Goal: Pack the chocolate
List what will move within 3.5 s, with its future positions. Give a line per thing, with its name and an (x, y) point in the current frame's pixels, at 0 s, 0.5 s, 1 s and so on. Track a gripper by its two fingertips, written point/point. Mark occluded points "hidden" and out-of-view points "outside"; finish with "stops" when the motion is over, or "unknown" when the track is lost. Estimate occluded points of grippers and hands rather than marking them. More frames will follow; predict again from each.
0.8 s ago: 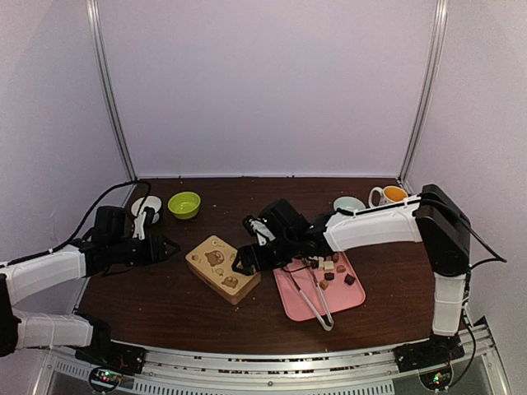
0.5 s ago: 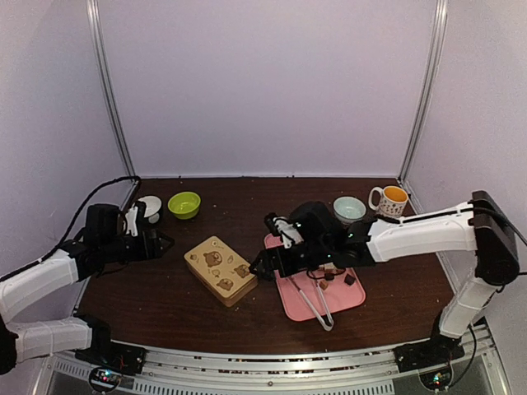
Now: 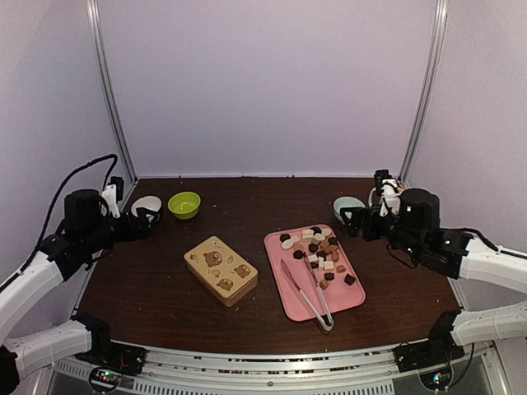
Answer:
robot's left gripper: (131, 218)/(157, 215) (112, 208)/(143, 208) (102, 204)/(135, 204) (100, 203)/(132, 203) (100, 205)/(133, 205) (102, 208)/(133, 209) (104, 210)/(133, 211) (107, 209)/(136, 211)
robot's right gripper: (340, 211)/(370, 208) (397, 210)/(426, 213) (403, 204)/(429, 206) (396, 208)/(424, 209) stops

